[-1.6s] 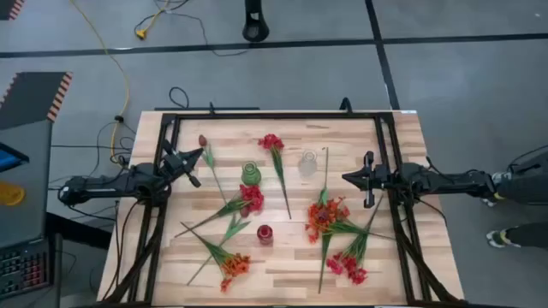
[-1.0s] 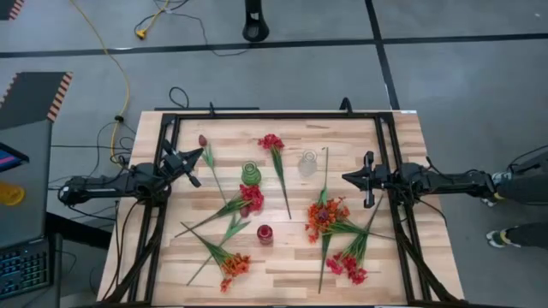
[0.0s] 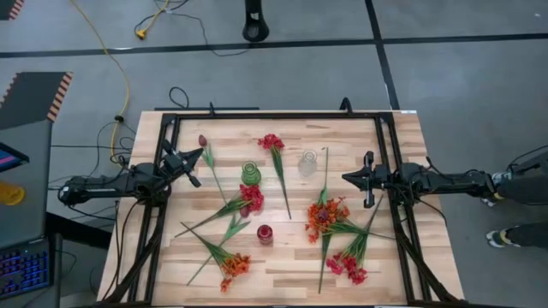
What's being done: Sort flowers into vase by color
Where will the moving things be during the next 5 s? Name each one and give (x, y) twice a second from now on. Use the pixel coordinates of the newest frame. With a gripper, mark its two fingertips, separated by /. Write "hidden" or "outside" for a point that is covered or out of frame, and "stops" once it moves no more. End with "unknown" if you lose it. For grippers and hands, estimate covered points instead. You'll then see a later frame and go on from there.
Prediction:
dark red tulip: (211, 163) (211, 163) (211, 163) (211, 163) (211, 163) (211, 163) (211, 163) (211, 163) (212, 164) (213, 166) (213, 151)
robot's left gripper: (204, 150)/(204, 150) (204, 150)/(204, 150) (207, 154)/(207, 154) (204, 151)/(207, 154) (212, 158)/(215, 161) (205, 167)/(210, 168) (205, 171)/(212, 171) (209, 171)/(216, 171) (210, 171)/(214, 172) (212, 171)/(212, 171) (213, 157)/(213, 157)

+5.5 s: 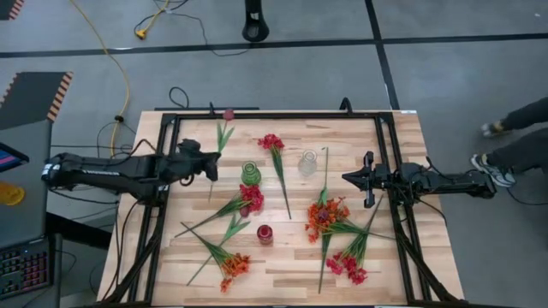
dark red tulip: (221, 144) (246, 166) (258, 187) (267, 201) (272, 206) (277, 210) (279, 211) stops
robot's left gripper: (221, 154)/(221, 154) (245, 178)/(245, 178) (259, 199)/(259, 199) (271, 211)/(271, 211) (271, 213)/(271, 213) (274, 216)/(274, 216) (275, 215)/(274, 219) (269, 207)/(269, 221) (241, 194)/(243, 206) (223, 198)/(227, 208) (221, 205)/(225, 214)

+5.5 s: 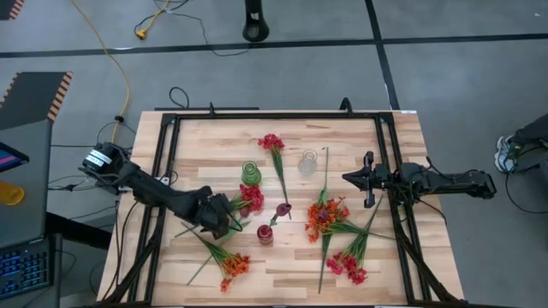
red flower bunch: (237, 204) (237, 204) (237, 198) (237, 180) (235, 155) (231, 137) (233, 129) (247, 129) (257, 134) (263, 138) (265, 143)
robot's left gripper: (221, 207)/(224, 215) (223, 209)/(223, 209) (223, 205)/(224, 206) (226, 194)/(226, 194) (230, 170)/(230, 170) (235, 153)/(236, 153) (244, 142)/(244, 143) (254, 144)/(254, 144) (257, 147)/(258, 148) (258, 151)/(259, 152) (257, 149)/(260, 156)

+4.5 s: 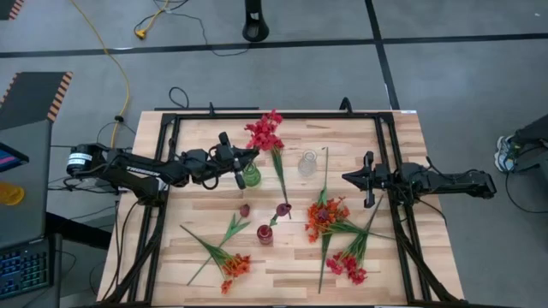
robot's left gripper: (258, 151)/(259, 152) (257, 149)/(260, 156) (252, 142)/(258, 155) (236, 144)/(242, 157) (227, 144)/(233, 157) (227, 146)/(232, 158) (227, 147)/(232, 159) (227, 150)/(232, 162) (228, 153)/(233, 165) stops
robot's right gripper: (342, 178)/(342, 176) (342, 178)/(342, 176) (342, 177)/(342, 175) (345, 175)/(345, 168) (347, 172)/(346, 161) (323, 177)/(323, 165) (296, 189)/(299, 178) (280, 191)/(287, 181) (278, 188)/(286, 181) (282, 189)/(288, 183) (283, 189)/(287, 185)

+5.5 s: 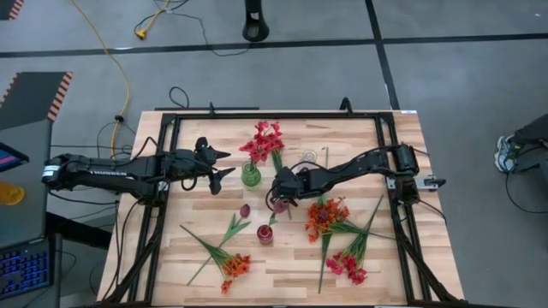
red flower bunch: (276, 159) (270, 162) (261, 169) (261, 158) (266, 136) (277, 110) (285, 98) (279, 114) (269, 137) (262, 149) (257, 154)
robot's left gripper: (231, 155)/(235, 168) (231, 156)/(235, 169) (231, 156)/(235, 169) (231, 156)/(235, 169) (231, 156)/(235, 168) (231, 156)/(235, 168) (231, 156)/(235, 168) (231, 157)/(235, 170) (231, 164)/(231, 180) (241, 161)/(242, 178) (268, 157)/(271, 174)
robot's right gripper: (282, 192)/(287, 188) (283, 194)/(285, 191) (284, 190)/(284, 190) (280, 180)/(280, 180) (284, 164)/(284, 164) (304, 142)/(304, 142) (316, 132)/(316, 132) (306, 141)/(306, 141) (293, 157)/(293, 157) (283, 164)/(283, 164) (281, 169)/(281, 169)

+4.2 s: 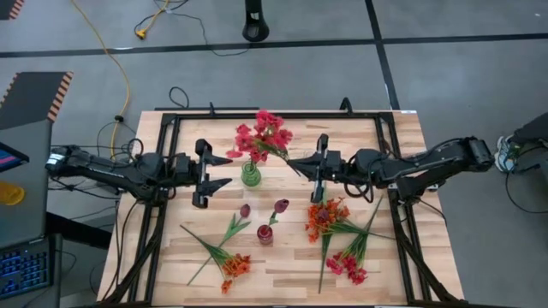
red flower bunch: (265, 146) (260, 151) (256, 157) (254, 161) (253, 160) (253, 167) (226, 161) (203, 152) (210, 144) (227, 143) (237, 147)
robot's left gripper: (233, 161)/(232, 178) (252, 159)/(254, 176) (277, 157)/(280, 174) (283, 157)/(286, 174) (284, 163)/(285, 168) (284, 166)/(284, 167) (261, 172)/(261, 172) (231, 159)/(231, 159) (236, 151)/(236, 151) (245, 154)/(245, 154) (246, 155)/(248, 158)
robot's right gripper: (288, 162)/(288, 161) (282, 165)/(282, 165) (281, 171)/(281, 171) (281, 173)/(281, 172) (281, 173)/(281, 172) (281, 175)/(282, 168) (289, 177)/(290, 163) stops

